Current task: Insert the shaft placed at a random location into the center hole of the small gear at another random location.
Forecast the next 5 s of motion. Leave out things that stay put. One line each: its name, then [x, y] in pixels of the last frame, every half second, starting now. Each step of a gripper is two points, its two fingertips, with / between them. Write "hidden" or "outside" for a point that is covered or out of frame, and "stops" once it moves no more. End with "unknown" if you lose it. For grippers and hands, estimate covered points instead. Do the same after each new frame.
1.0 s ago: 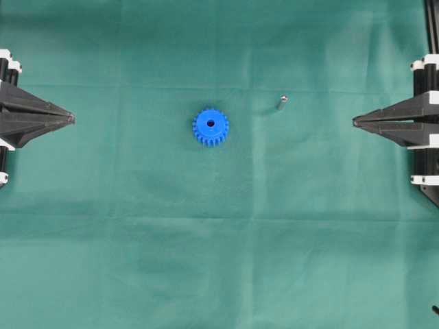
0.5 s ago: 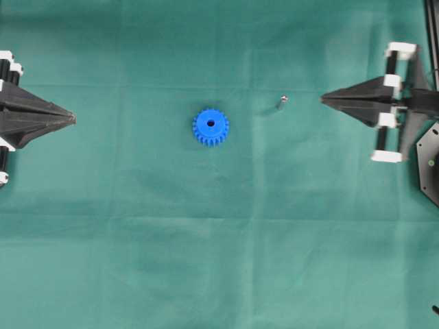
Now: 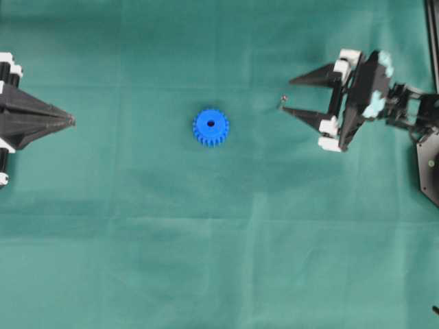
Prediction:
small metal shaft: [282, 103] [282, 103] [282, 103] [282, 101] [281, 98] [264, 99] [223, 109] [210, 113] [210, 117] [210, 114] [209, 112]
robot's right gripper: [284, 105]/[294, 73] [275, 106]/[286, 77] [278, 98]/[282, 88] [279, 95]/[283, 85] [283, 87]/[287, 76] [260, 95]/[263, 83] [210, 105]/[213, 93] [204, 109]/[207, 97] [204, 114]/[206, 102] [202, 109]/[205, 97] [203, 109]/[206, 97]

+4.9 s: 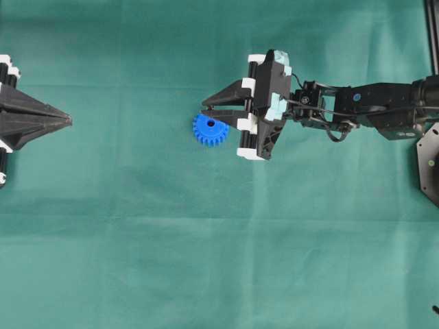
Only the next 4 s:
small metal shaft: [209, 111] [211, 119] [210, 120] [211, 123] stops
robot's right gripper: [203, 108]/[206, 95] [204, 115]/[207, 104] [204, 116]/[207, 105] [205, 121]/[208, 110] [206, 121]/[208, 110] [200, 133]/[209, 97] [201, 121]/[209, 82] [238, 126]/[246, 87] [297, 129]/[303, 89]

